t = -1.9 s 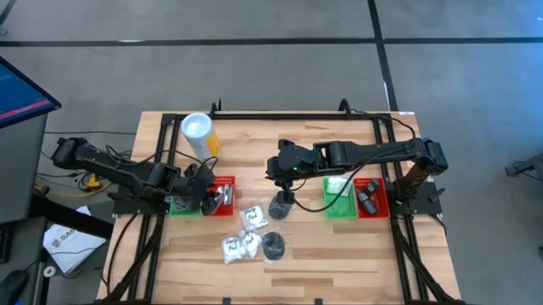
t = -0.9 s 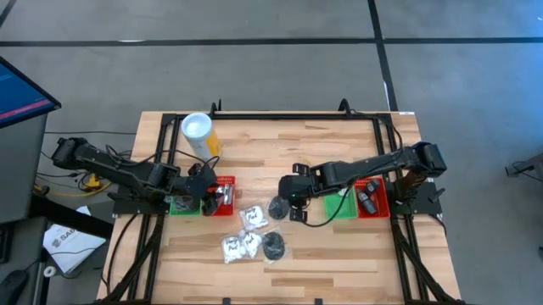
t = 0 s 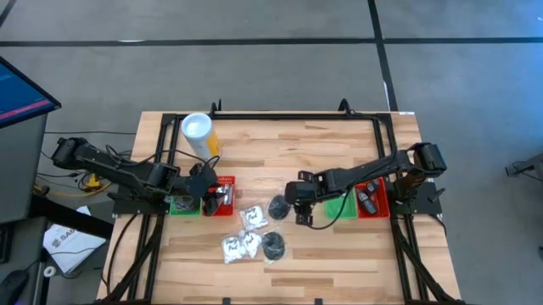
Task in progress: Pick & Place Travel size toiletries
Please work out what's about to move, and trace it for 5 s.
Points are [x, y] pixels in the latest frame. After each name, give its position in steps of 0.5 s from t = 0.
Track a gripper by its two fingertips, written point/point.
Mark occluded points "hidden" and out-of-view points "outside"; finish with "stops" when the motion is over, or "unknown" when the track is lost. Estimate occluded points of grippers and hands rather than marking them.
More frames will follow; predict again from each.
robot's left gripper: [222, 186]/[226, 194] [223, 186]/[227, 194] [224, 186]/[228, 194] [224, 186]/[228, 194] [233, 191]/[235, 199] [247, 197]/[249, 205] [254, 195]/[257, 201] [257, 193]/[260, 200] [262, 193]/[264, 201] [265, 193]/[267, 200] [269, 197]/[271, 204]

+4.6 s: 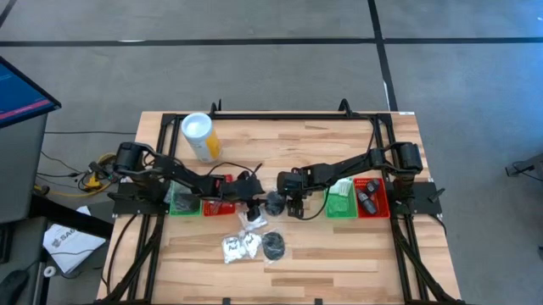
robot's left gripper: [266, 194]/[268, 201] [269, 198]/[270, 204] [268, 200]/[269, 203] [268, 200]/[268, 201] [268, 199]/[268, 200] [268, 192]/[268, 193] [260, 186]/[261, 189] [262, 184]/[263, 188] [267, 185]/[268, 189] [269, 187]/[268, 195] [269, 187]/[268, 194]
robot's right gripper: [288, 203]/[289, 194] [289, 203]/[289, 194] [290, 203]/[290, 193] [290, 202]/[290, 196] [292, 200]/[292, 200] [291, 198]/[291, 198] [292, 194]/[292, 194] [292, 192]/[292, 192] [293, 192]/[293, 192] [289, 190]/[289, 190] [285, 187]/[285, 187]

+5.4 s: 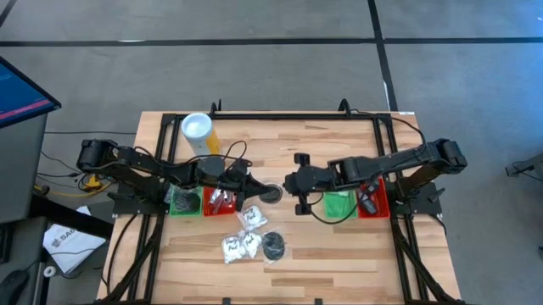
black round toiletry in clear wrapper: [271, 193] [271, 192] [267, 190] [254, 187] [237, 184] [222, 187] [205, 189] [191, 190] [186, 191] stops
robot's left gripper: [269, 190]/[268, 191] [269, 190]/[268, 191] [267, 189]/[267, 190] [256, 185]/[256, 186] [236, 181]/[236, 182] [222, 184]/[222, 185] [206, 184]/[207, 185] [196, 187]/[197, 187] [189, 187]/[189, 187] stops

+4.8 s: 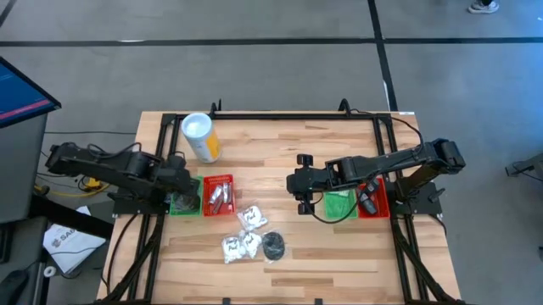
robot's left gripper: [189, 187]/[190, 187] [189, 187]/[190, 188] [186, 187]/[192, 188] [186, 188]/[192, 190] [200, 188]/[205, 192] [224, 214]/[226, 220] [231, 237]/[232, 244] stops

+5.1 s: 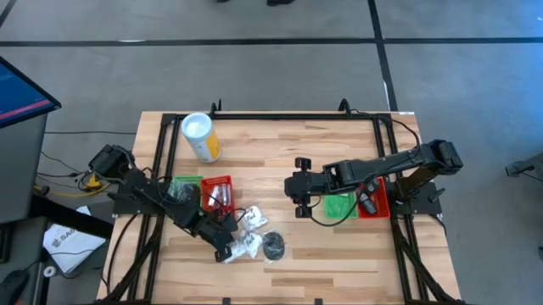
white toiletry packet: [234, 249] [233, 248] [241, 234] [252, 216] [259, 202] [261, 192] [265, 188] [271, 188] [276, 188] [287, 187] [316, 179]
robot's left gripper: [233, 241]/[233, 242] [232, 239]/[232, 239] [239, 239]/[239, 239] [250, 217]/[250, 217] [255, 191]/[255, 191] [256, 184]/[256, 184] [261, 180]/[261, 180] [261, 179]/[261, 180] [258, 177]/[262, 184] [258, 187]/[261, 195] [255, 191]/[258, 198]
robot's right gripper: [286, 193]/[286, 185] [286, 193]/[286, 185] [283, 194]/[283, 186] [278, 199]/[278, 191] [272, 196]/[273, 188] [267, 188]/[268, 180] [265, 182]/[266, 175] [266, 180]/[266, 180] [271, 184]/[271, 184] [284, 184]/[284, 184] [312, 179]/[312, 179]

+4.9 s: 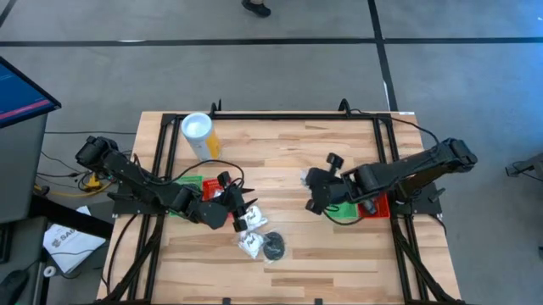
white toiletry packet: [311, 179] [334, 182] [336, 183] [338, 185] [339, 188] [338, 191] stops
robot's right gripper: [307, 179]/[307, 179] [333, 182]/[333, 182] [341, 188]/[341, 188] [344, 192]/[344, 192] [344, 193]/[344, 193] [338, 192]/[338, 192] [335, 191]/[335, 191] [335, 187]/[335, 187] [335, 187]/[336, 183] [334, 188]/[336, 178] [325, 193]/[327, 181]

